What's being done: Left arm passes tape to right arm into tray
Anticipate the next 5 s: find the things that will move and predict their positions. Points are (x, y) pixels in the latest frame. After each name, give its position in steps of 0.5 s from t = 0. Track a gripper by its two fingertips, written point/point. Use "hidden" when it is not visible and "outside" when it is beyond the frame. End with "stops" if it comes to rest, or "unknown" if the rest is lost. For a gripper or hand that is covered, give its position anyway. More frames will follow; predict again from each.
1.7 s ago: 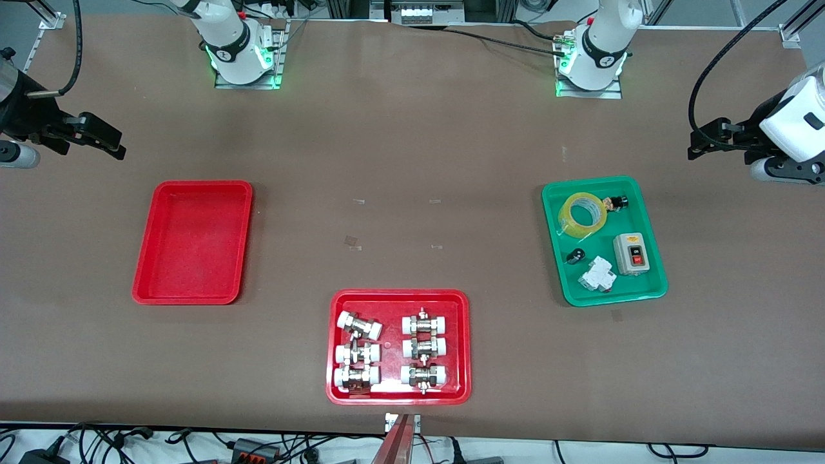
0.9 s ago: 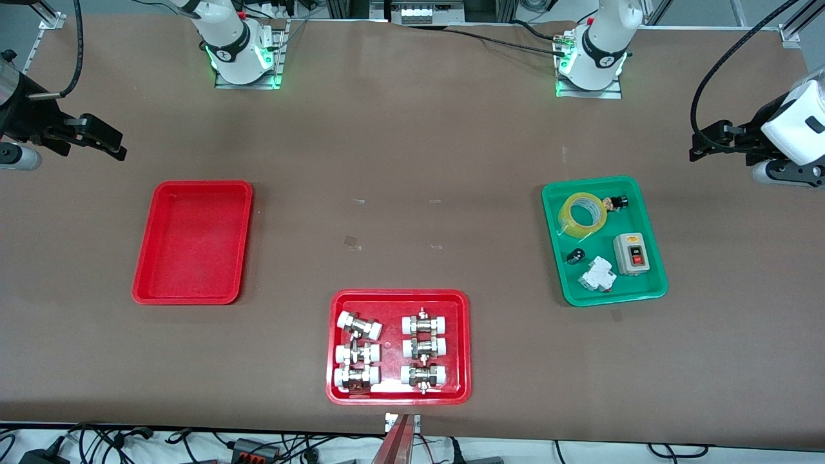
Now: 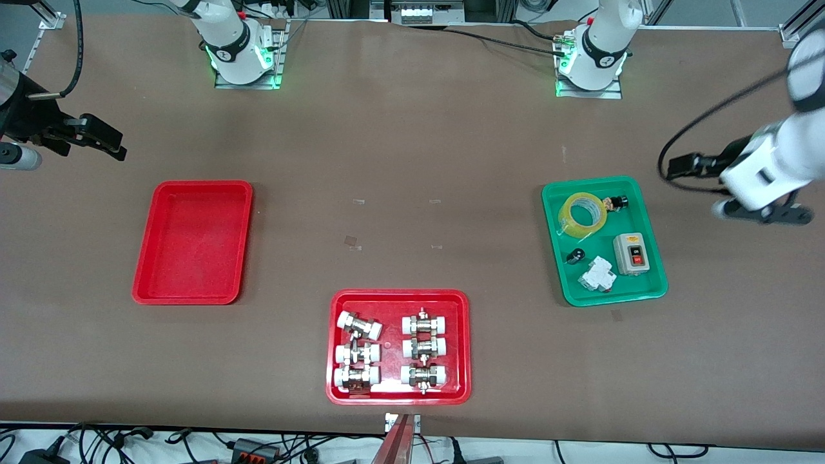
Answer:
yellow tape roll: (581, 214) (581, 214) (581, 214) (581, 214) (581, 214) (581, 214) (581, 214) (585, 212) (601, 186) (523, 173) (421, 197)
robot's left gripper: (668, 176)/(715, 181) (621, 225)/(659, 228) (602, 217)/(636, 219) (588, 211)/(621, 211) (588, 209)/(611, 208) (590, 210)/(608, 209) (591, 211)/(604, 210) (598, 210)/(605, 210) (622, 186)/(632, 185) (555, 155)/(564, 158) (438, 197)/(447, 198)
robot's right gripper: (70, 151)/(121, 156) (69, 151)/(121, 156) (70, 150)/(121, 155) (70, 150)/(121, 155) (70, 150)/(121, 155) (70, 150)/(121, 155) (70, 150)/(121, 155) (69, 150)/(120, 155) (72, 150)/(124, 154) (73, 150)/(125, 154) (98, 148)/(146, 149)

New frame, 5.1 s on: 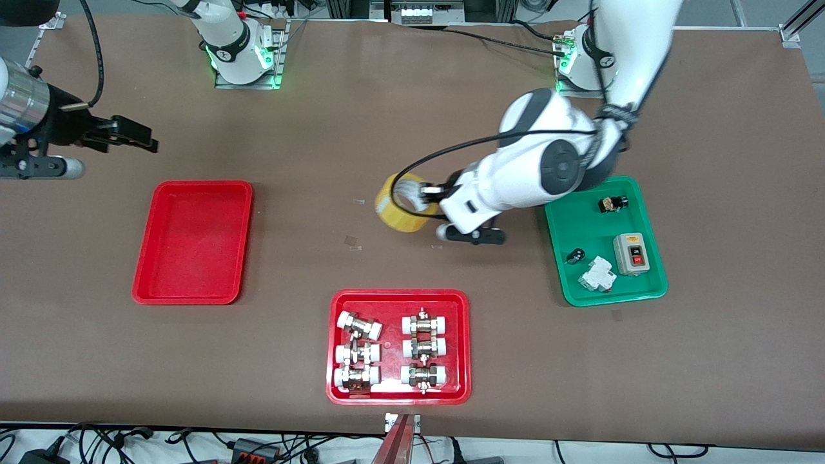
yellow tape roll: (405, 202) (367, 214) (346, 221) (341, 224) (335, 228) (335, 228) (335, 228) (334, 227) (302, 236) (247, 229) (219, 229)
robot's left gripper: (423, 199)/(431, 200) (371, 207)/(379, 207) (362, 215)/(370, 214) (350, 220)/(357, 218) (349, 220)/(356, 219) (349, 219)/(356, 218) (349, 221)/(356, 219) (348, 220)/(355, 219) (342, 227)/(364, 223) (430, 241)/(469, 233) (531, 221)/(574, 207)
robot's right gripper: (108, 148)/(154, 148) (177, 164)/(208, 158) (214, 207)/(238, 192) (274, 230)/(301, 212) (291, 247)/(316, 227) (302, 246)/(328, 226) (311, 243)/(327, 230) (310, 242)/(326, 230) (276, 245)/(289, 235) (218, 233)/(229, 226) (190, 231)/(199, 225)

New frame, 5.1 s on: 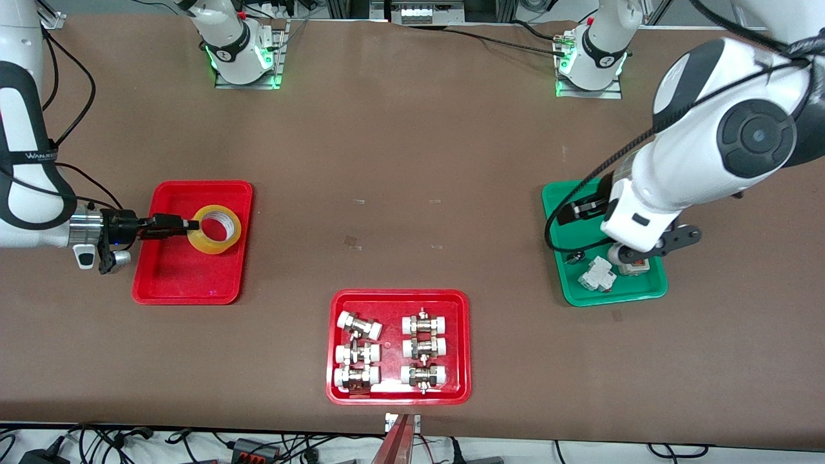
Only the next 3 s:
yellow tape roll: (214, 229) (198, 229) (195, 233) stops
robot's left gripper: (563, 217)/(608, 204) (650, 200)/(703, 197) (660, 188)/(715, 186) (661, 187)/(713, 183) (652, 184)/(705, 181) (654, 190)/(706, 182) (651, 192)/(703, 184)
robot's right gripper: (190, 230)/(197, 225) (174, 230)/(187, 221) (144, 242)/(167, 226) (125, 245)/(159, 230) (131, 195)/(176, 192) (88, 157)/(138, 160) (80, 158)/(131, 161)

